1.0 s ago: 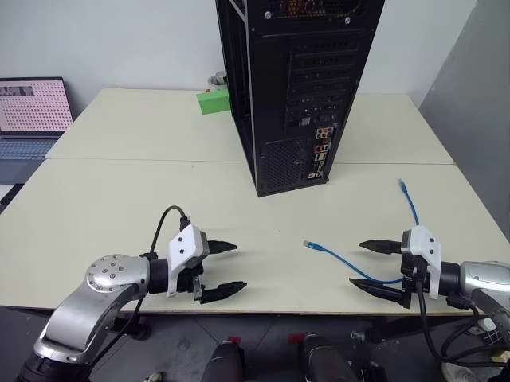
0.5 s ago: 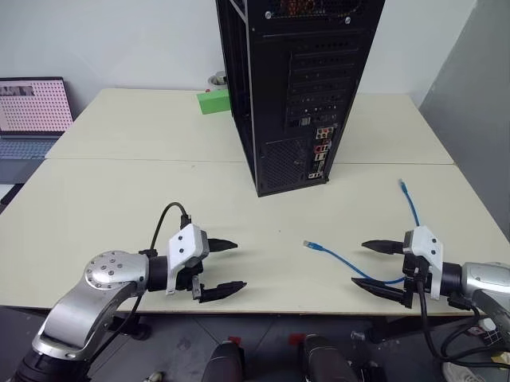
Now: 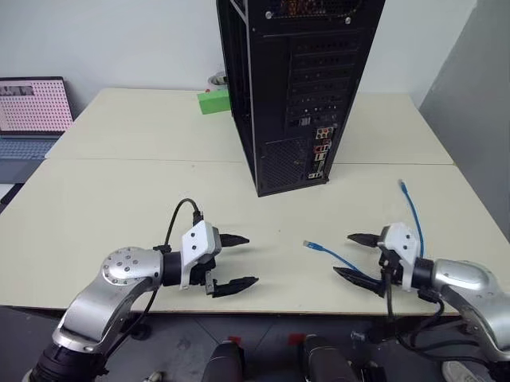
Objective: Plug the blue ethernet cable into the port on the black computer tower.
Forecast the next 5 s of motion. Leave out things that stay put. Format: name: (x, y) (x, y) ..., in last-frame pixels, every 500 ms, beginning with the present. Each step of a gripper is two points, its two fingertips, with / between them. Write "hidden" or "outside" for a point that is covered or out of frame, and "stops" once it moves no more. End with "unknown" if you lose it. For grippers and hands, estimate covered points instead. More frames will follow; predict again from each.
blue ethernet cable: (381, 246) (381, 246) (372, 246) (361, 245) (356, 244) (356, 245) (359, 246) stops
left gripper: (249, 241)/(259, 279) (257, 244)/(265, 283) (266, 240)/(272, 278) (278, 236)/(281, 273) (284, 245)/(285, 262) (286, 248)/(285, 255) (292, 245)/(290, 254) (294, 237)/(289, 247) stops
right gripper: (347, 236)/(333, 268) (326, 241)/(316, 260) (315, 245)/(309, 255) (300, 247)/(300, 251) (295, 249)/(295, 253) (297, 247)/(296, 255) (309, 236)/(303, 260) (297, 238)/(291, 254) (290, 242)/(286, 249) (294, 235)/(288, 251) (295, 235)/(288, 251)

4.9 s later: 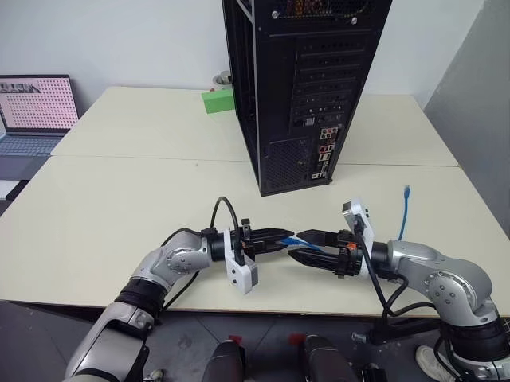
blue ethernet cable: (361, 243) (361, 243) (362, 244) (372, 232) (375, 214) (373, 206) (374, 204) (371, 203) (369, 202) stops
left gripper: (294, 232)/(288, 245) (297, 234)/(290, 246) (288, 227)/(286, 246) (267, 198)/(284, 219) (263, 178)/(291, 195) (269, 173)/(298, 190) stops
right gripper: (296, 234)/(288, 252) (294, 239)/(290, 246) (296, 238)/(293, 243) (322, 204)/(318, 208) (331, 167)/(325, 170) (329, 156)/(323, 159) (327, 153)/(321, 156) (324, 153)/(318, 155) (322, 152)/(317, 154) (321, 150)/(315, 153) (318, 148)/(313, 150)

